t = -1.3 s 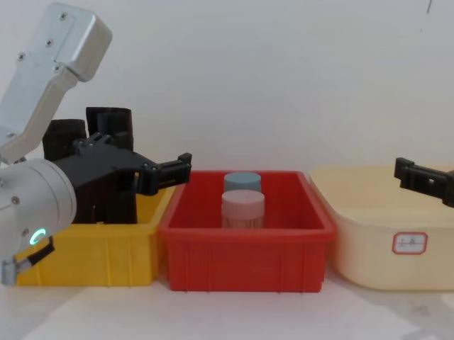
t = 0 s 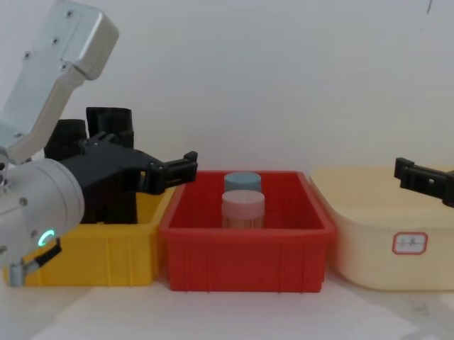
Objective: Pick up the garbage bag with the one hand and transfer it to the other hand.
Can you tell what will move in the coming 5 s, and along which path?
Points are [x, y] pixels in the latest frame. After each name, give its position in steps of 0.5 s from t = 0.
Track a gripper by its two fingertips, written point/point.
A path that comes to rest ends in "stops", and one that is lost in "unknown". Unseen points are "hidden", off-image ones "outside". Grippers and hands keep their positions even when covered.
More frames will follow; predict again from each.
black garbage bag roll: [70, 188] [70, 188] [70, 188] [70, 188] [70, 188] [70, 188] [77, 186] [110, 149] [166, 118] [241, 91] [318, 77]
left gripper: [193, 166]/[106, 142] [154, 171]/[69, 151] [116, 177]/[32, 160] [85, 182]/[3, 167] [92, 172]/[14, 162] [101, 161]/[34, 156] [101, 155]/[55, 152] [135, 116]/[90, 114] [193, 83]/[148, 80] [272, 53]/[227, 52] [354, 35]/[307, 35]

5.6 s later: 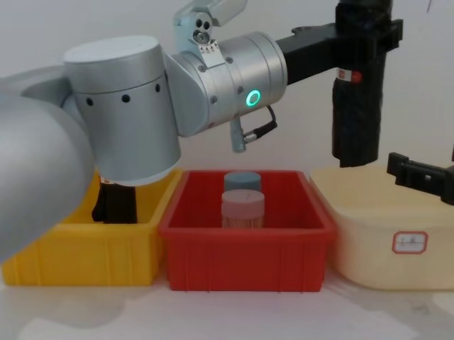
black garbage bag roll: [360, 79] [372, 84] [375, 86] [376, 86] [373, 85] [370, 83] [375, 79] [409, 78] [440, 123] [447, 157] [448, 186]
left gripper: [398, 33]/[350, 34] [410, 39]/[362, 40] [413, 40]/[364, 42] [415, 41]/[366, 42] [415, 41]/[366, 42] [419, 41]/[363, 42] [430, 42]/[360, 40] stops
right gripper: [392, 166]/[453, 153] [390, 159]/[453, 147] [375, 157]/[427, 141] [340, 141]/[395, 129] [318, 126]/[369, 118] [319, 120]/[355, 115] [327, 117]/[358, 112] [364, 113]/[394, 110] [409, 121]/[444, 115] [433, 96]/[453, 91] [450, 63]/[453, 60]

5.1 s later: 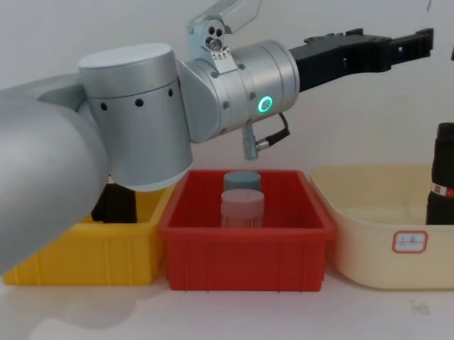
pink-lidded toothpick jar: [243, 226] [243, 226] [243, 226] [243, 226] [243, 226] [243, 226] [243, 226] [243, 226] [243, 226] [240, 225] [258, 199]
left gripper: [429, 42]/[357, 39] [381, 33]/[311, 28] [306, 15]/[235, 7] [219, 4]/[147, 0] [126, 0]/[52, 0] outside outside outside outside outside outside
right gripper: [453, 57]/[453, 54] [444, 46]/[453, 45] [405, 49]/[453, 47] [344, 55]/[404, 54] [299, 70]/[357, 67] [260, 113]/[314, 103] [242, 168]/[292, 151] [236, 203]/[283, 184] [232, 215]/[273, 195] [228, 216]/[262, 198] [246, 189]/[278, 175]

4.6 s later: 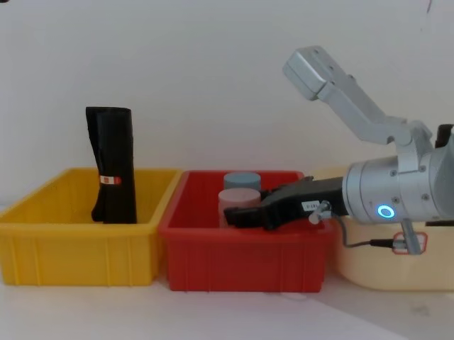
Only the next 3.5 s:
pink-lidded toothpick jar: [240, 225] [263, 193] [285, 161] [330, 142] [376, 180] [402, 238] [410, 237] [409, 238]
right gripper: [228, 216]/[260, 199] [251, 182]/[283, 169] [274, 149]/[306, 139] [320, 129]/[351, 121] [355, 135]/[392, 126] [353, 146]/[400, 133] [337, 117]/[387, 104] [323, 75]/[375, 62]

